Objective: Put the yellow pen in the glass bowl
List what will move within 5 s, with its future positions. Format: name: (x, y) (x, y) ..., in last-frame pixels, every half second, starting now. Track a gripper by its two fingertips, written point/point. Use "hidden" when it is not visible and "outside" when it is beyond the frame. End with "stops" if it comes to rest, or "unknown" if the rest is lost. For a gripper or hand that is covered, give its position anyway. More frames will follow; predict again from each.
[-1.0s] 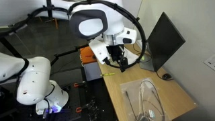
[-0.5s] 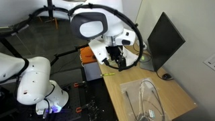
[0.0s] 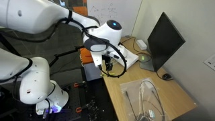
yellow pen: (107, 75) (107, 75) (107, 75) (107, 75) (107, 75) (107, 75) (107, 75) (108, 75) (112, 72) (113, 68) (112, 64)
gripper: (108, 70)/(104, 60) (105, 78)/(102, 69) (106, 79)/(103, 72) (106, 78)/(104, 72) (107, 78)/(105, 73) (107, 76)/(106, 74) (107, 77)/(105, 73) (107, 76)/(106, 74) (111, 74)/(110, 73) (114, 63)/(113, 61) (111, 57)/(111, 56)

